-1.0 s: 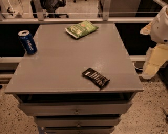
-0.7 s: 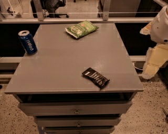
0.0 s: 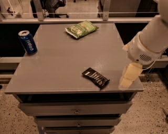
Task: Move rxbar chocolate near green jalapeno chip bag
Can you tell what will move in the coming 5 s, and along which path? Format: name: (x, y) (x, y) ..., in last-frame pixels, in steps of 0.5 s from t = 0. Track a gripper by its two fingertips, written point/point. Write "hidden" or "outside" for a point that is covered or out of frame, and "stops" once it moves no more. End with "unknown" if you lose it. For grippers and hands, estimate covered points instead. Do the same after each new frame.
black rxbar chocolate bar: (96, 78) (96, 78) (96, 78) (96, 78) (96, 78) (97, 78) (96, 69) (95, 63) (91, 56) (87, 45) (84, 34)
robot gripper with yellow fingers: (122, 88)/(123, 48) (110, 93)/(113, 55) (100, 93)/(106, 59) (96, 91)/(101, 63) (95, 88)/(99, 67) (95, 84)/(97, 72) (93, 72)/(95, 65) (92, 65)/(93, 59) (88, 59)/(90, 53) (85, 48)/(86, 42) (82, 36)/(83, 31)

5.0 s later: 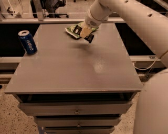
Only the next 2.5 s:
black rxbar chocolate bar: (84, 34) (85, 35) (87, 35) (89, 35) stops
robot gripper with yellow fingers: (82, 36)/(83, 31) (83, 38)/(85, 32) (86, 37)/(87, 32) (88, 38)/(89, 31) (89, 40)/(91, 29) (90, 42)/(93, 27)

